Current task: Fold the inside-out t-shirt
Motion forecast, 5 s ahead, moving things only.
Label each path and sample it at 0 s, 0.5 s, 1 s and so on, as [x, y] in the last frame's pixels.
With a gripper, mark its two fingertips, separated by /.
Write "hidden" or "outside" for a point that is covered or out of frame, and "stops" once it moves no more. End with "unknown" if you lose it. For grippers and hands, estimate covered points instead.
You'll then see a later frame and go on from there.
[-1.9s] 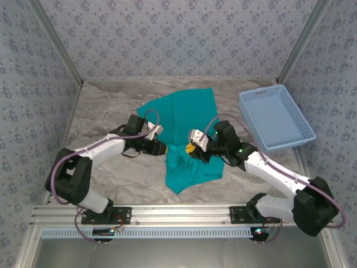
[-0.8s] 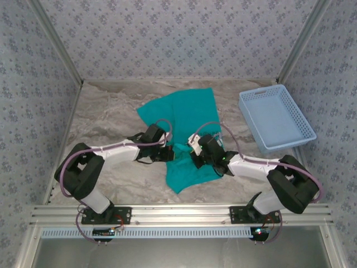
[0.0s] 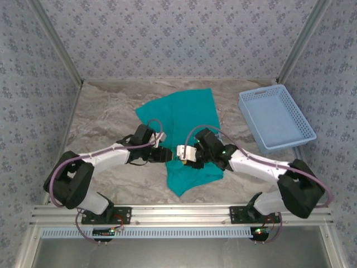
teal t-shirt: [188, 137] [188, 137] [188, 137] [188, 137] [186, 143] [182, 146] stops
robot's left gripper: [166, 158]/[172, 158] [167, 145]/[174, 143] [170, 150]/[176, 148] [176, 147]/[176, 147] [171, 146]/[171, 146] [159, 150]/[165, 149] [166, 154]/[172, 155] [162, 175]/[167, 174] [163, 181]/[164, 181] [166, 178]/[166, 178] [168, 173]/[168, 173]
robot's right gripper: [183, 161]/[184, 155] [184, 159]/[184, 152] [186, 159]/[186, 157] [183, 154]/[183, 154] [173, 169]/[173, 169] [167, 182]/[167, 181] [178, 169]/[177, 163] [178, 155]/[180, 147] [164, 159]/[171, 156] [173, 156]/[174, 156] [172, 157]/[179, 154]

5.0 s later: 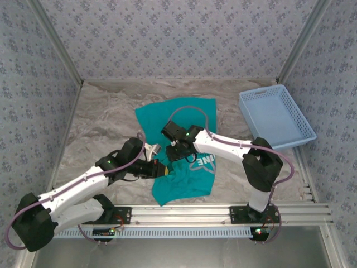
robot's left gripper: [168, 173]/[168, 173] [167, 175]/[167, 175] [173, 161]/[173, 161] [185, 163]/[186, 163] [180, 178]/[180, 178] [181, 180]/[181, 180] [183, 178]/[184, 178] [180, 181]/[184, 182] [159, 154]/[165, 154] [151, 142]/[155, 141] [150, 132]/[151, 132]
robot's right gripper: [172, 157]/[179, 154] [173, 164]/[176, 163] [183, 136]/[184, 136] [183, 141]/[189, 140] [187, 153]/[194, 150] [182, 155]/[189, 149] [187, 137]/[195, 134] [191, 132]/[199, 130] [184, 151]/[193, 151] [188, 147]/[188, 147] [201, 162]/[201, 162]

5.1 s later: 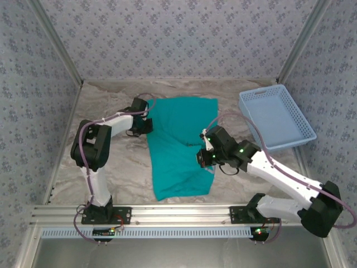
teal t-shirt: [182, 145] [180, 145] [179, 144] [177, 140] [176, 134] [174, 127] [173, 123] [170, 107] [174, 98] [173, 105] [173, 51]
robot's left gripper: [148, 131]/[148, 131] [143, 131]/[148, 131] [197, 156]/[201, 165] [204, 180]/[205, 189] [205, 159]/[205, 160] [203, 135]/[204, 135] [203, 129]/[203, 129] [175, 74]/[176, 74] [145, 52]/[146, 52] [147, 42]/[148, 42] [149, 16]/[150, 16]
robot's right gripper: [199, 159]/[199, 159] [207, 171]/[216, 171] [229, 149]/[240, 155] [234, 147]/[243, 153] [230, 152]/[239, 158] [191, 174]/[202, 172] [184, 170]/[187, 170] [201, 115]/[202, 115] [215, 75]/[215, 75] [212, 35]/[212, 35] [217, 23]/[217, 22]

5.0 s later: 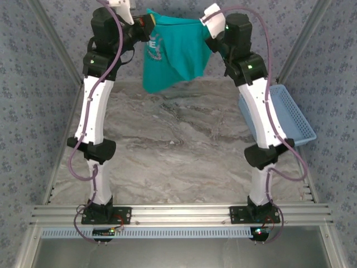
teal t-shirt: [173, 51] [174, 107] [174, 115] [173, 122] [174, 129] [176, 133] [176, 133] [179, 133] [179, 133] [180, 134] [181, 136]
robot's left gripper: [150, 17]/[150, 17] [145, 125]/[148, 124] [126, 148]/[135, 141] [146, 143]/[156, 139] [149, 173]/[156, 171] [153, 159]/[162, 155] [168, 160]/[169, 159] [168, 171]/[172, 171] [173, 154]/[179, 154] [164, 150]/[164, 150] [159, 159]/[165, 159]
robot's right gripper: [217, 23]/[218, 23] [202, 131]/[204, 128] [199, 148]/[209, 139] [181, 147]/[189, 141] [185, 173]/[190, 168] [177, 146]/[186, 140] [187, 147]/[188, 147] [201, 148]/[207, 147] [185, 149]/[190, 147] [197, 144]/[197, 144] [194, 150]/[200, 147]

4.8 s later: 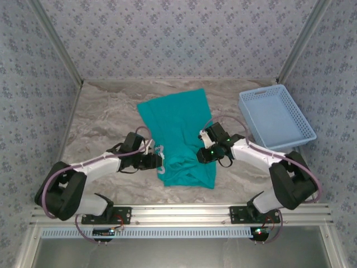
robot's left gripper: [157, 165]/[162, 164] [174, 157]/[180, 160] [178, 156]/[178, 156] [164, 168]/[167, 169] [165, 157]/[171, 159] [171, 161]/[171, 161] [162, 163]/[167, 163] [169, 153]/[175, 157] [181, 155]/[183, 157] [174, 156]/[175, 156] [172, 160]/[178, 163]
robot's right gripper: [199, 159]/[203, 157] [186, 157]/[192, 154] [187, 156]/[187, 156] [198, 154]/[201, 153] [179, 158]/[184, 152] [179, 160]/[179, 160] [190, 167]/[191, 167] [189, 155]/[189, 154] [197, 152]/[203, 146] [182, 171]/[188, 166] [190, 165]/[190, 165]

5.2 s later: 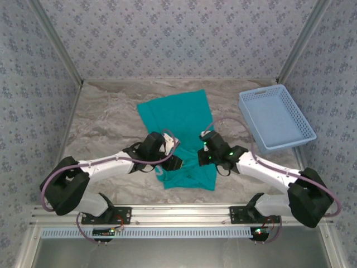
robot's left gripper: [176, 159]/[182, 163] [180, 167]/[181, 168] [180, 168]/[186, 174] [185, 171]/[186, 172] [183, 159]/[185, 161] [176, 173]/[181, 178] [175, 166]/[175, 166] [167, 164]/[173, 168] [168, 161]/[174, 166] [169, 170]/[175, 175] [168, 175]/[175, 180]
robot's right gripper: [200, 155]/[200, 155] [204, 165]/[204, 165] [204, 162]/[209, 161] [202, 166]/[207, 164] [204, 167]/[205, 167] [195, 175]/[200, 171] [192, 175]/[192, 175] [177, 162]/[177, 162] [182, 157]/[186, 154] [189, 177]/[194, 172] [190, 179]/[197, 173]

